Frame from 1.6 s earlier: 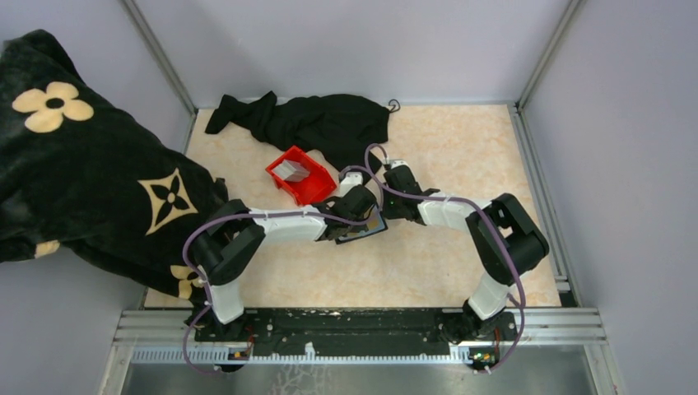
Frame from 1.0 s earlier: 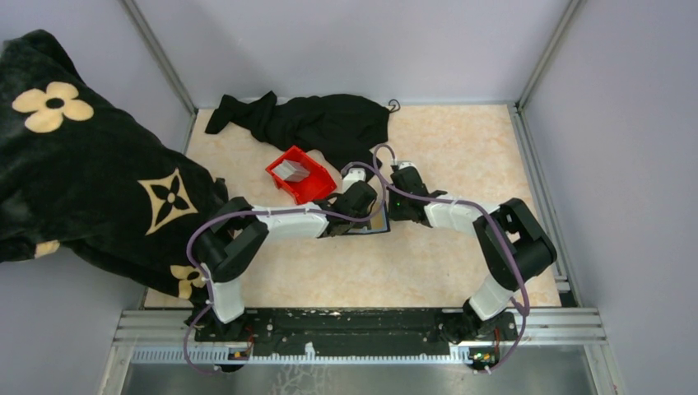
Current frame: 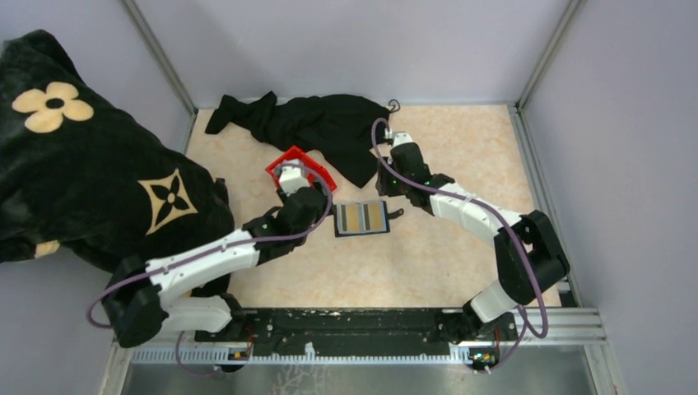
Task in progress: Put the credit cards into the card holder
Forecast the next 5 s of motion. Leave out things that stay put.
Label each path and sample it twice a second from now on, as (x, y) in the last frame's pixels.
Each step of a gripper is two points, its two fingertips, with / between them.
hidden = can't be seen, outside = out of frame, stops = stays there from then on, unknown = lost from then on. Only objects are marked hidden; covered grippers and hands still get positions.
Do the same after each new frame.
robot's left gripper: (309, 199)/(330, 193) (284, 213)/(309, 199) (263, 232)/(284, 209) (258, 238)/(274, 212) (257, 238)/(272, 212) (255, 239)/(270, 213) (255, 238)/(270, 213) (256, 236)/(271, 211) (257, 235)/(272, 210) (258, 234)/(273, 209) (263, 225)/(279, 202)
robot's right gripper: (376, 185)/(384, 184) (315, 154)/(327, 147) (299, 155)/(309, 148) (291, 163)/(300, 157) (283, 169)/(292, 162) (282, 171)/(290, 165) (283, 169)/(289, 166) (282, 169)/(287, 167) (283, 168)/(286, 166) (286, 163)/(287, 162) (301, 159)/(301, 159)

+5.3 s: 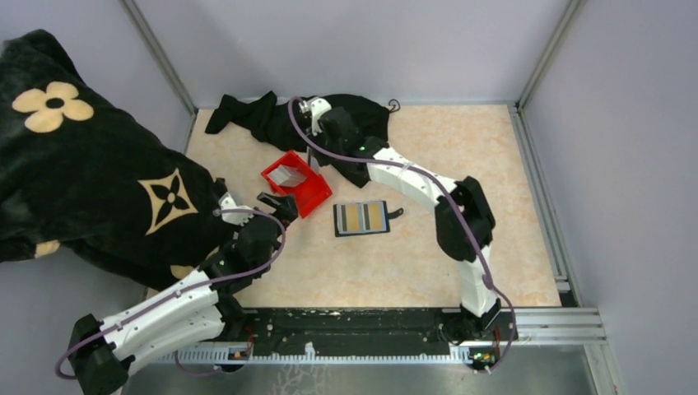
silver credit card with black stripe: (313, 159) (337, 201) (360, 241) (359, 242) (356, 243) (353, 244) (341, 223) (331, 219) (331, 216) stops
robot's left gripper: (271, 213)/(291, 195) (303, 203)/(327, 204) (336, 222)/(351, 239) (344, 230)/(353, 244) (350, 239)/(352, 245) (352, 243)/(352, 243) (341, 223)/(341, 223) (328, 219)/(328, 219) (327, 212)/(327, 212) stops
robot's right gripper: (311, 153)/(311, 153) (344, 185)/(344, 185) (362, 228)/(362, 228) (360, 236)/(360, 236) (356, 234)/(356, 234) (357, 230)/(357, 230) (360, 220)/(367, 217) (375, 212)/(375, 212) (379, 212)/(379, 212) stops

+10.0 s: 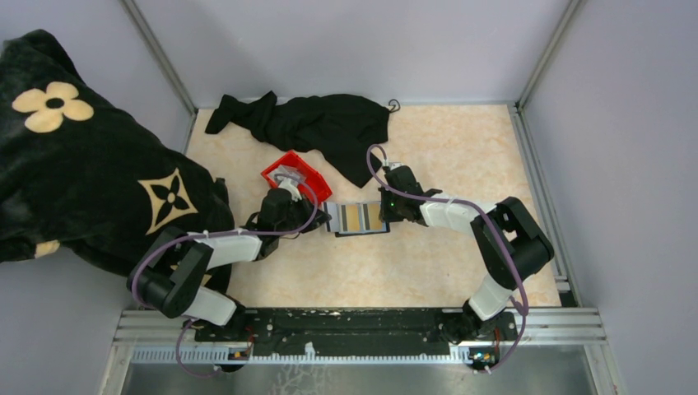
silver credit card with black stripe: (334, 217) (334, 217) (334, 217) (334, 217) (334, 216) (335, 215) (333, 216) (328, 220) (320, 220) (321, 217) (325, 215)

